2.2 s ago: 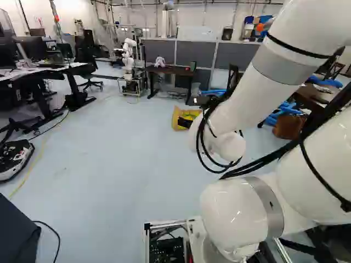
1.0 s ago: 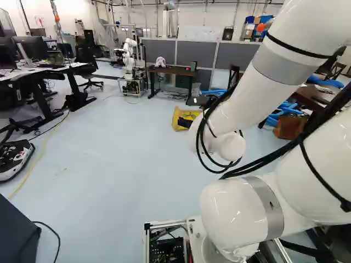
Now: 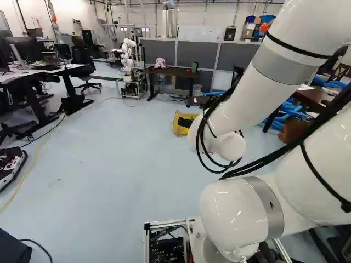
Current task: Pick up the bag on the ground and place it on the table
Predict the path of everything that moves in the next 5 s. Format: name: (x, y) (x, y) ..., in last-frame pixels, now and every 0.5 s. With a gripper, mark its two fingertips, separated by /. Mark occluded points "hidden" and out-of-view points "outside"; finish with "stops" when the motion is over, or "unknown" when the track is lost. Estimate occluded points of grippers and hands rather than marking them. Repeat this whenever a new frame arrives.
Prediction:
yellow lemon-print tote bag: (188, 123) (189, 129) (189, 135) (188, 141) (178, 150) (170, 162) (171, 174) (175, 182) (180, 190) stops

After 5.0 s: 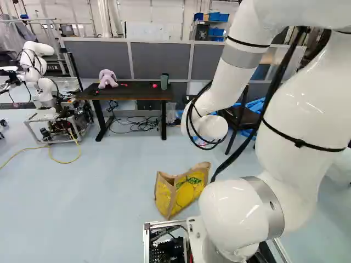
robot's right gripper: (179, 121)/(200, 121) (179, 126)/(200, 126) (179, 130)/(198, 131) (178, 136)/(197, 137) (178, 141)/(196, 142) (178, 143)/(195, 148) (178, 145)/(194, 154) (179, 147)/(192, 160) (179, 150)/(191, 163) (179, 155)/(191, 168) (180, 161)/(192, 173)

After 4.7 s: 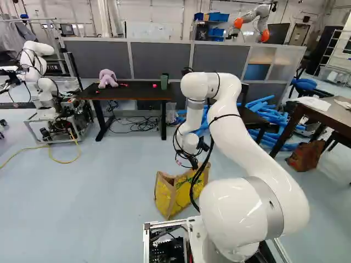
robot's right gripper: (180, 157)/(192, 170) (181, 163)/(193, 176) (182, 169)/(194, 181) (183, 173)/(195, 186) (183, 175)/(194, 188) (186, 180)/(190, 185) (188, 182)/(189, 183) (188, 179)/(189, 180) (188, 177)/(189, 177) (188, 174)/(189, 175) (189, 173)/(190, 173)

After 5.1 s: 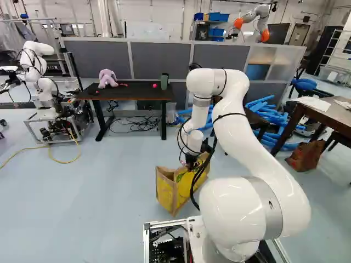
yellow lemon-print tote bag: (181, 184) (182, 184) (182, 184) (182, 184) (183, 183) (184, 181) (185, 178) (185, 174) (186, 170) (188, 165) (189, 160)
robot's right gripper: (189, 172)/(190, 173) (190, 170)/(190, 171) (190, 169)/(191, 169) (191, 169)/(192, 169) (193, 168)/(193, 169) (193, 166)/(194, 166) (194, 161)/(195, 162) (195, 158)/(196, 159) (197, 154)/(198, 155) (198, 150)/(199, 151) (199, 145)/(200, 146)

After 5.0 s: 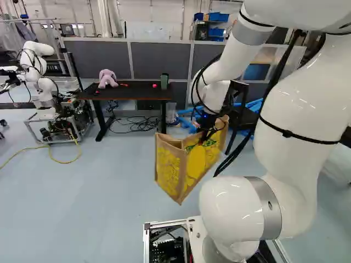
yellow lemon-print tote bag: (189, 160) (189, 156) (190, 152) (191, 147) (192, 143) stops
robot's right gripper: (199, 145)/(200, 146) (200, 141)/(201, 142) (201, 137)/(202, 138) (201, 132)/(202, 133) (203, 126)/(204, 127) stops

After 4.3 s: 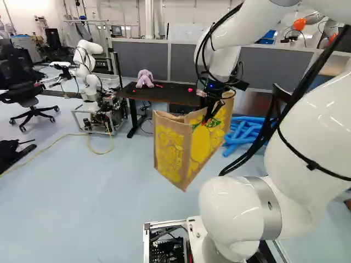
yellow lemon-print tote bag: (192, 141) (192, 142) (192, 142) (192, 142) (192, 142) (192, 141) (191, 139) (191, 135) (190, 129) (190, 123) (190, 119)
robot's right gripper: (203, 126)/(204, 126) (203, 126)/(204, 126) (203, 126)/(204, 126) (203, 126)/(204, 126) (203, 126)/(204, 126) (203, 126)/(204, 126) (202, 124)/(203, 125) (202, 119)/(203, 120) (202, 112)/(203, 113) (202, 106)/(203, 107) (202, 103)/(203, 104)

